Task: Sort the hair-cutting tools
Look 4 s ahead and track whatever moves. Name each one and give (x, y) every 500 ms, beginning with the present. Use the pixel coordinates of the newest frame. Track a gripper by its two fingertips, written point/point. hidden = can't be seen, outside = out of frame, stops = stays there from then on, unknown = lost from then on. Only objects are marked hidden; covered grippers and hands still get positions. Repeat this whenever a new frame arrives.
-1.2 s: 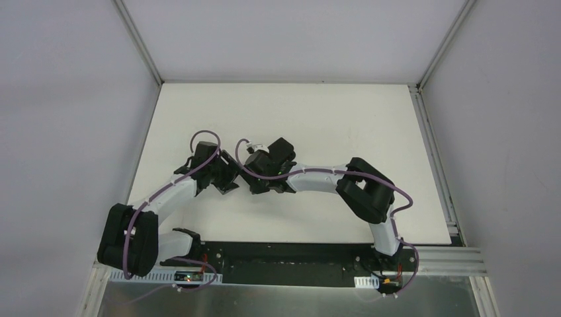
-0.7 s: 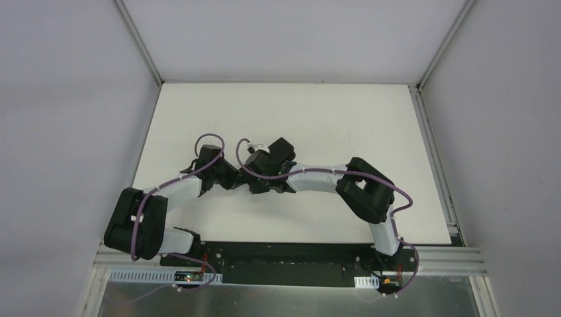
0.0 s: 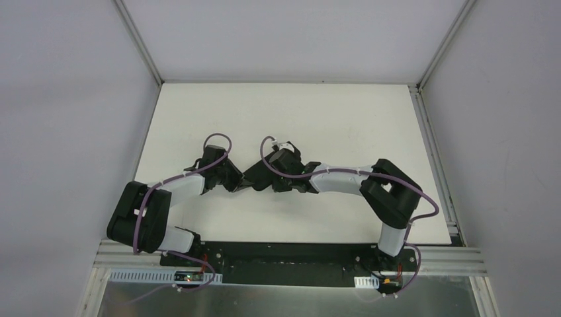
black zippered case: (272, 166) (272, 167) (267, 164) (258, 163) (260, 164) stops
robot's left gripper: (248, 185)/(249, 184) (242, 180)/(244, 178) (233, 176)/(249, 162) (247, 183)/(259, 171) (259, 178)/(259, 177) (260, 181)/(261, 180) (263, 182)/(264, 182) (256, 186)/(268, 182) (202, 139)/(228, 132)
robot's right gripper: (275, 186)/(275, 186) (299, 172)/(299, 172) (276, 185)/(276, 185) (261, 185)/(261, 185) (268, 186)/(268, 186) (288, 181)/(288, 181) (293, 177)/(294, 177) (330, 152)/(351, 159) (396, 135)/(422, 152)

